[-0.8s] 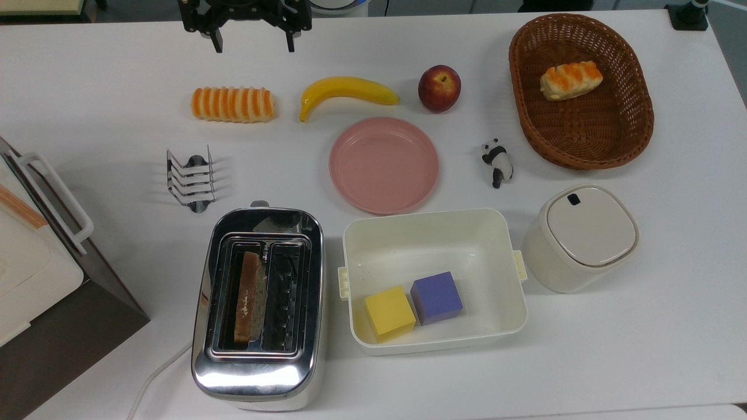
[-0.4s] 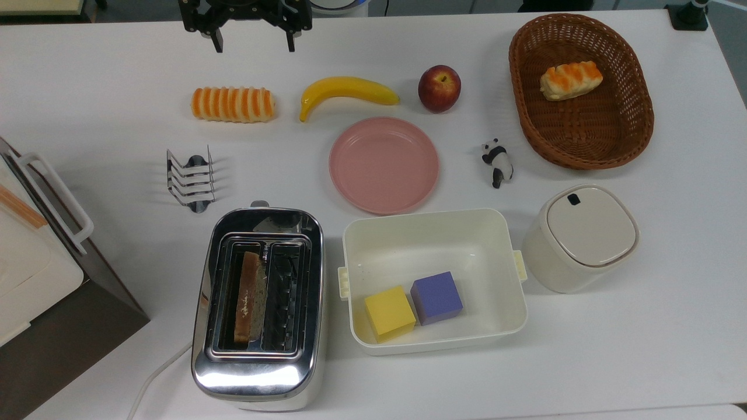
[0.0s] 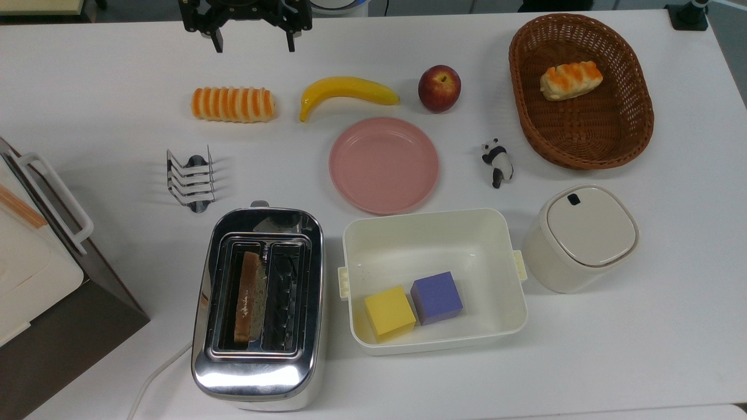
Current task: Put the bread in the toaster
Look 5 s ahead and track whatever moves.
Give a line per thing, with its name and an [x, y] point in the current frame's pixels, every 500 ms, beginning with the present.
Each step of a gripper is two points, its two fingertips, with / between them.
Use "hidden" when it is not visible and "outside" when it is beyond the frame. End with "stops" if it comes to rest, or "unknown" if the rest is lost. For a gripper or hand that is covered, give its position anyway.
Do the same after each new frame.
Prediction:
gripper: [223, 47]/[289, 46] [223, 46]/[289, 45] [232, 51]/[297, 49] [243, 92]/[311, 87] [234, 150]/[302, 150] [220, 201]/[289, 206] [215, 202]/[284, 207] [212, 160]/[278, 162] [187, 133]/[249, 129] [180, 147]/[232, 141] [180, 166]/[206, 163]

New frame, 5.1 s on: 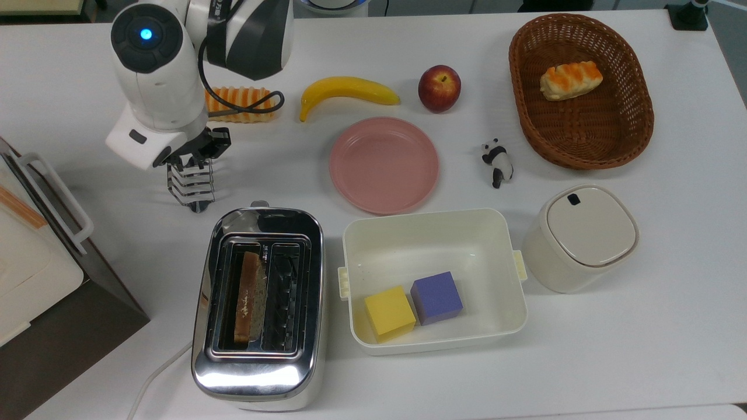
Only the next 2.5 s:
gripper: [182, 166]/[201, 164] [174, 159]/[197, 156] [196, 210]/[227, 210] [239, 266]/[273, 267] [218, 255]/[288, 258] [222, 107]/[293, 109]

